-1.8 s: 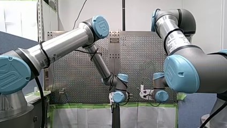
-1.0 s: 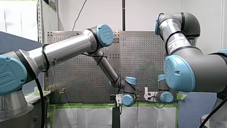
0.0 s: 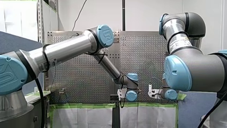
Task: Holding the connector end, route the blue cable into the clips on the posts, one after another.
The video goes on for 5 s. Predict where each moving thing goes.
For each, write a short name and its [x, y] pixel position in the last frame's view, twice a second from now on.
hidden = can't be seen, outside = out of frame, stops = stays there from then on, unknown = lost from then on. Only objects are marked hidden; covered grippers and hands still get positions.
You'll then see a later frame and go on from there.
robot's left gripper: [134, 89] [134, 94] [136, 90] [137, 92] [137, 94] [137, 92] [136, 94] [134, 91] [132, 91] [131, 91] [131, 89]
robot's right gripper: [155, 94] [157, 94] [159, 92] [160, 92] [160, 93] [159, 92] [159, 91] [160, 89] [159, 87] [162, 87] [161, 87]

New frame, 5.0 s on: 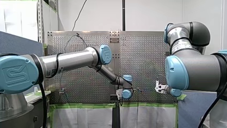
robot's left gripper: [131, 89] [132, 90] [133, 92] [138, 91] [138, 94] [140, 93] [140, 93] [140, 93] [139, 86] [135, 78] [132, 74]

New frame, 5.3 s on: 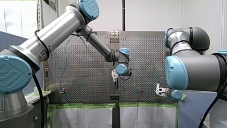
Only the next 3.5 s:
robot's left gripper: [130, 72] [126, 68] [121, 66] [117, 62] [114, 58] stops
robot's right gripper: [161, 91] [161, 91] [161, 89] [164, 85] [162, 75] stops

